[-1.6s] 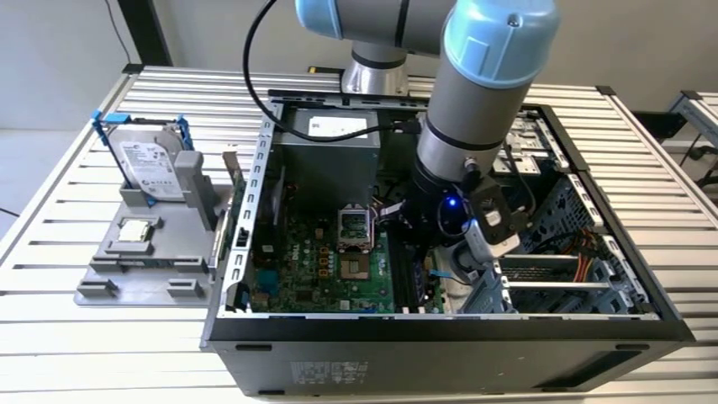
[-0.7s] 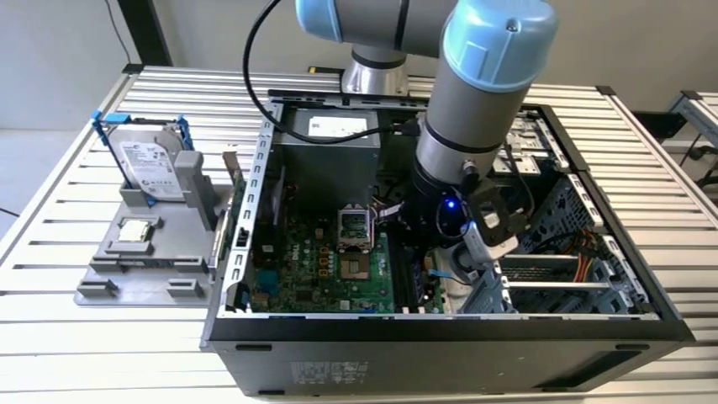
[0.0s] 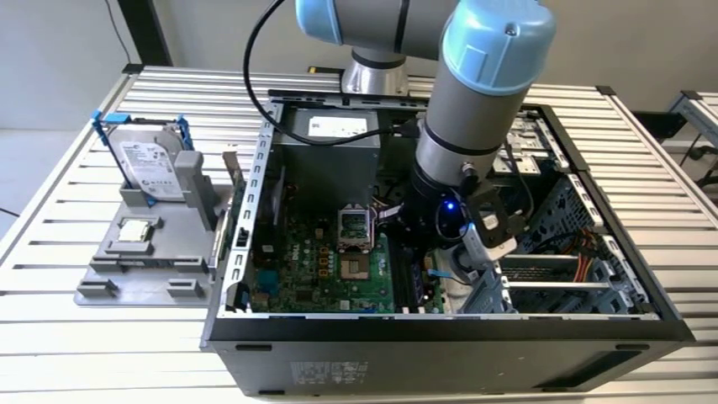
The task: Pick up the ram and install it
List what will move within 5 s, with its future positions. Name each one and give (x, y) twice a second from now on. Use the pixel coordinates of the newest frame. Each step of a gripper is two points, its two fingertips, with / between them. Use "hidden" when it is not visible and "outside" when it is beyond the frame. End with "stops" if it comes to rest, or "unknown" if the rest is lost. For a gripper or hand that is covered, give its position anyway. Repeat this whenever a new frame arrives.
gripper: (415, 260)/(415, 260) (431, 258)/(401, 257) (450, 251)/(387, 248) (455, 241)/(390, 238) (456, 237)/(391, 234) (422, 240)/(422, 240) stops

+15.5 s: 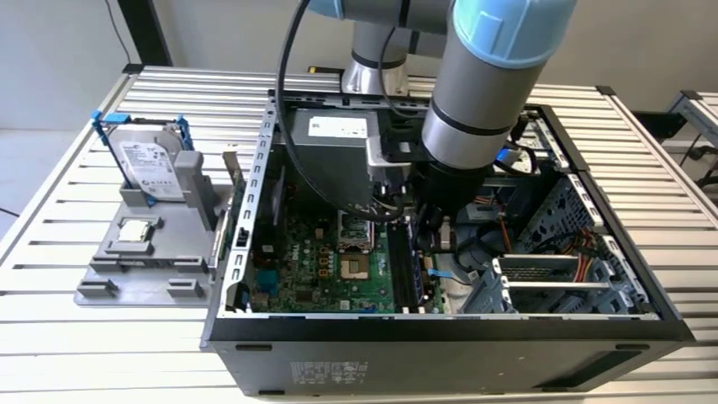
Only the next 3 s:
gripper: (419, 246)/(419, 246) (419, 249)/(419, 249) (418, 255)/(418, 255) (417, 259)/(417, 259) (419, 253)/(419, 253) (423, 243)/(423, 243) (427, 232)/(427, 232)

